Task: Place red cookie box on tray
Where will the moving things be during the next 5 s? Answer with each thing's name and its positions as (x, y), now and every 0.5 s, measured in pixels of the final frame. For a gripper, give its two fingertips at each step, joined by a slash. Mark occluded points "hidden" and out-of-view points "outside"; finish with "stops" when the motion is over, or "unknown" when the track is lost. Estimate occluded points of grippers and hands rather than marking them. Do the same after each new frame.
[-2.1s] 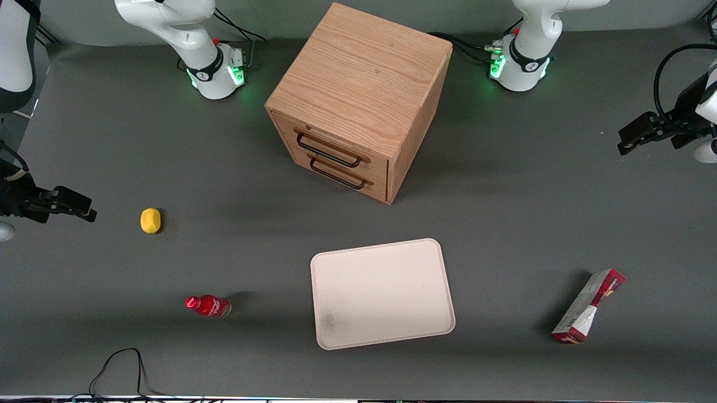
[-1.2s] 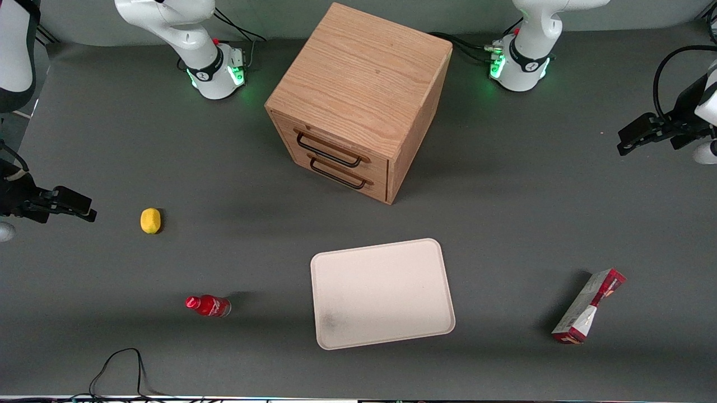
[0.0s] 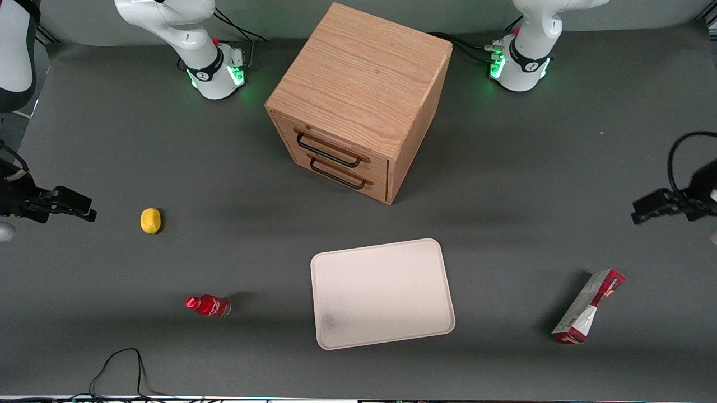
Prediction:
red cookie box: (588, 306) (588, 306) (588, 306) (588, 306) (588, 306) (588, 306) (588, 306) (588, 306) (590, 303) (598, 295) (618, 276)
gripper: (635, 221)/(685, 217) (659, 270)/(712, 272) (659, 270)/(715, 284) (651, 264)/(704, 290) (628, 266)/(674, 291) (606, 279)/(643, 303) (584, 289)/(617, 311) (577, 294)/(608, 315) (582, 302)/(592, 308) (589, 297)/(591, 297) (619, 279)/(621, 279)

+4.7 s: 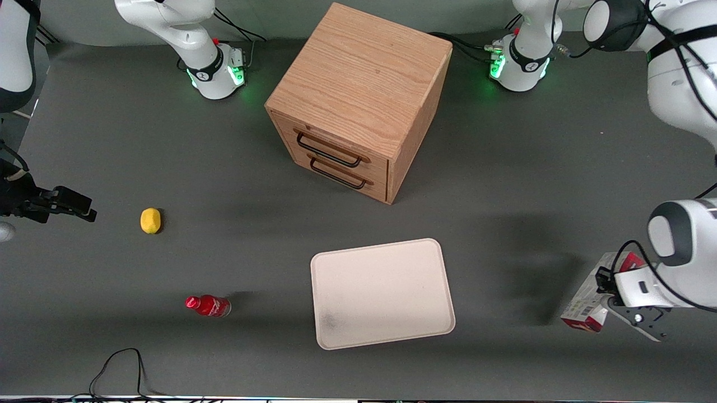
red cookie box: (602, 291) (628, 267) (652, 243) (632, 234) (566, 230) (499, 233) (478, 250) (456, 267) (442, 280) stops
gripper: (601, 290)/(602, 290) (627, 270)/(628, 270) (650, 242)/(652, 243) (636, 233)/(638, 234) (565, 229)/(567, 229) (481, 233)/(483, 233) (445, 232)/(446, 232) (443, 258)/(445, 257) (439, 277)/(441, 276) (437, 284)/(438, 284) (436, 285)/(440, 283)

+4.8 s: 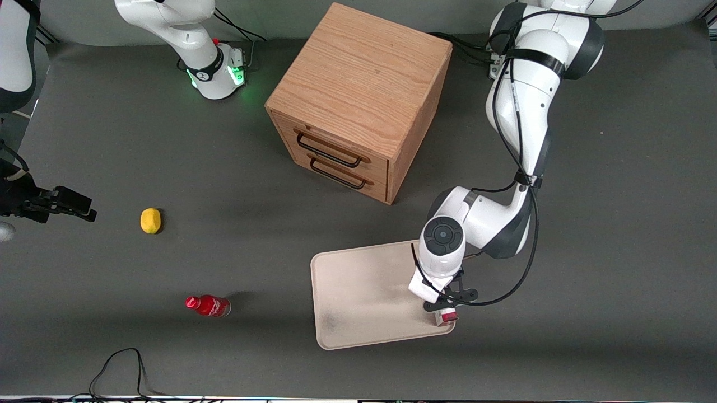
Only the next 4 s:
gripper: (436, 284)/(438, 283) (432, 289)/(450, 284) (429, 291)/(463, 281) (493, 262)/(537, 251) (613, 223)/(670, 222) (628, 203)/(683, 203) (621, 176)/(673, 173) (617, 158)/(668, 155) (617, 158)/(668, 155)

